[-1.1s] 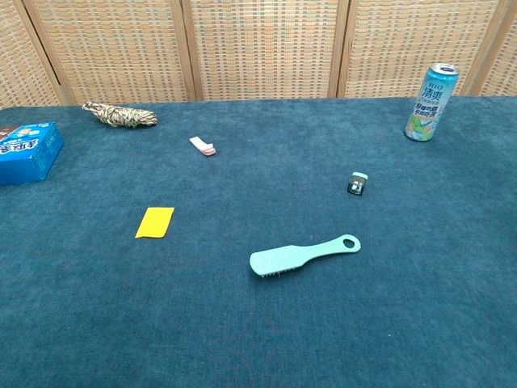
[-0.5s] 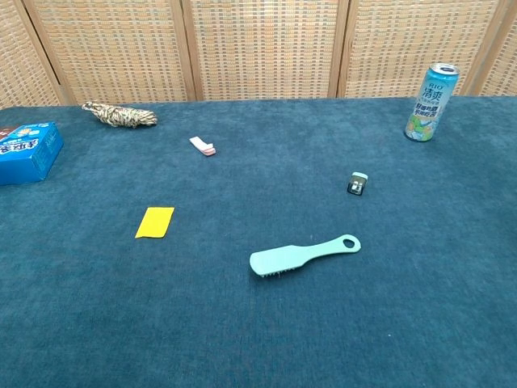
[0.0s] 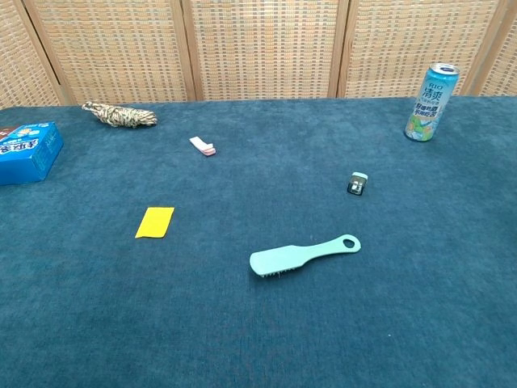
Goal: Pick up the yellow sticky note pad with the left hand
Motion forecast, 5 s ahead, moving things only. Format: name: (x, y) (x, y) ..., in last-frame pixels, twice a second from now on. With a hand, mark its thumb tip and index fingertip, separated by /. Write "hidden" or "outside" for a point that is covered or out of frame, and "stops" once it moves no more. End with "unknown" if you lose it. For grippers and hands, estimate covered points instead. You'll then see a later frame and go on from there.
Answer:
left robot hand: outside outside (58, 245)/(91, 158) (106, 239)/(136, 166) (131, 241)/(158, 171) (145, 239)/(169, 174) (156, 216)/(180, 160) (155, 208)/(179, 148) (146, 217)/(169, 155) (141, 227)/(156, 191) (148, 238)/(159, 207)

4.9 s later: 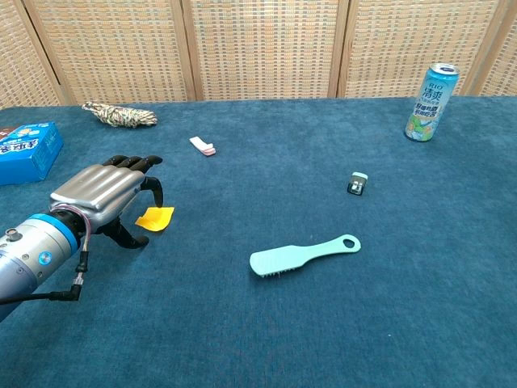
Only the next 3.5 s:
yellow sticky note: (155, 219) (155, 220) (155, 220) (156, 219) (157, 215) (157, 202) (164, 165) (160, 120)
left robot hand: (148, 239)/(159, 206) (151, 234)/(158, 212) (150, 232)/(151, 220) (148, 227)/(147, 221) (146, 219)/(148, 215) (148, 201)/(150, 195) (155, 163)/(155, 156) (148, 124)/(144, 108)

